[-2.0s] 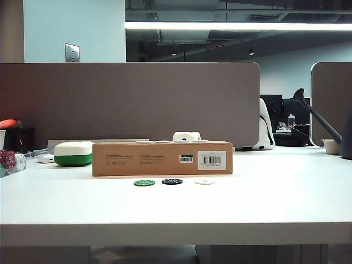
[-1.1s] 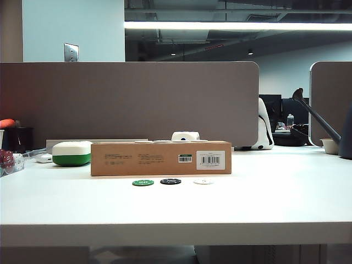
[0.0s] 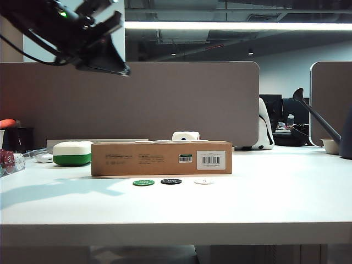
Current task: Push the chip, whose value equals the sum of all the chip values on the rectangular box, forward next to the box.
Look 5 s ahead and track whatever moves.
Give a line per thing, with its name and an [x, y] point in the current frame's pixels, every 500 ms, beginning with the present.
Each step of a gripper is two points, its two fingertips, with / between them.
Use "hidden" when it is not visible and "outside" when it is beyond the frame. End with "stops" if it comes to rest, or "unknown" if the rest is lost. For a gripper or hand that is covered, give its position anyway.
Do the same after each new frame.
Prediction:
robot's left gripper: [133, 72]/[133, 72] [144, 91]/[144, 91] [132, 107]/[132, 107] stops
robot's right gripper: outside outside outside outside outside outside outside [183, 105]/[183, 105] [150, 174]/[150, 174] [148, 182]/[148, 182] [151, 184]/[151, 184]

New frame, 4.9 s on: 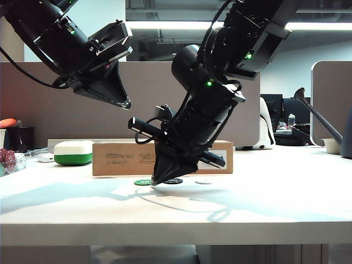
robot's right gripper: [150, 184]/[150, 184] [142, 185]/[142, 185] [142, 186]/[142, 186] [148, 184]/[148, 184] [148, 181]/[148, 181] [153, 181]/[153, 181] [149, 181]/[149, 181] [148, 180]/[148, 180] [145, 179]/[145, 179] [152, 161]/[152, 161] [173, 128]/[173, 128]

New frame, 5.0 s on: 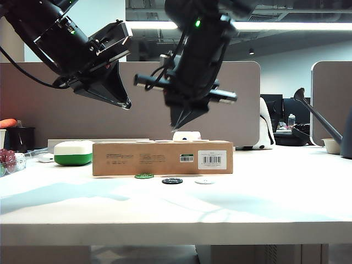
robot's left gripper: [132, 107]/[132, 107] [136, 105]/[136, 105] [136, 105]/[136, 105] [136, 105]/[136, 105] [137, 105]/[137, 105] [133, 81]/[133, 81] outside outside outside outside outside
robot's right gripper: [173, 128]/[173, 128] [196, 99]/[196, 99] [228, 83]/[228, 83] [265, 33]/[265, 33] [279, 27]/[279, 27] stops

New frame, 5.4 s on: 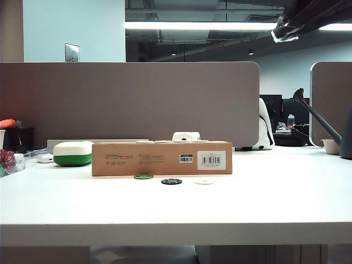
robot's right gripper: [279, 26]/[279, 26] [279, 26]/[279, 26] [279, 26]/[279, 26] [279, 26]/[279, 26] [281, 24]/[281, 24] [319, 35]/[319, 35] [349, 71]/[349, 71] outside outside outside outside

